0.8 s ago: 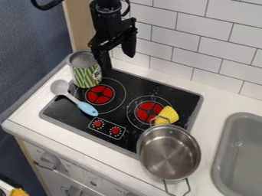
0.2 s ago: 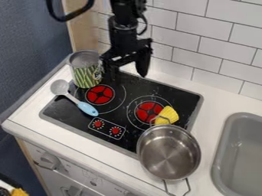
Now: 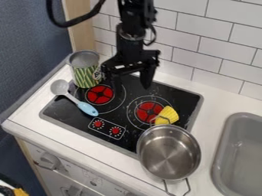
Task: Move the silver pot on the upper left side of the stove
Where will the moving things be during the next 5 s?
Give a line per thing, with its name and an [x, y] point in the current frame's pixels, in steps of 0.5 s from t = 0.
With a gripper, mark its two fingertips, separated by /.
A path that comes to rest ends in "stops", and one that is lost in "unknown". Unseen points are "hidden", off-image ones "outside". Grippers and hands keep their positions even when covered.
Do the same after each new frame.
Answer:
silver pot: [169, 153] [169, 153] [169, 153] [170, 153] [172, 151] [172, 144] [165, 120] [150, 105] [136, 90] [125, 78] [125, 80]
black robot gripper: [117, 94]/[146, 89] [117, 125]/[151, 125] [122, 148]/[156, 152] [134, 159]/[161, 163] [137, 159]/[154, 161] [137, 152]/[146, 152] [132, 131]/[140, 129] [122, 117]/[130, 113] [112, 103]/[120, 98] [104, 91]/[113, 86] [103, 92]/[119, 85]

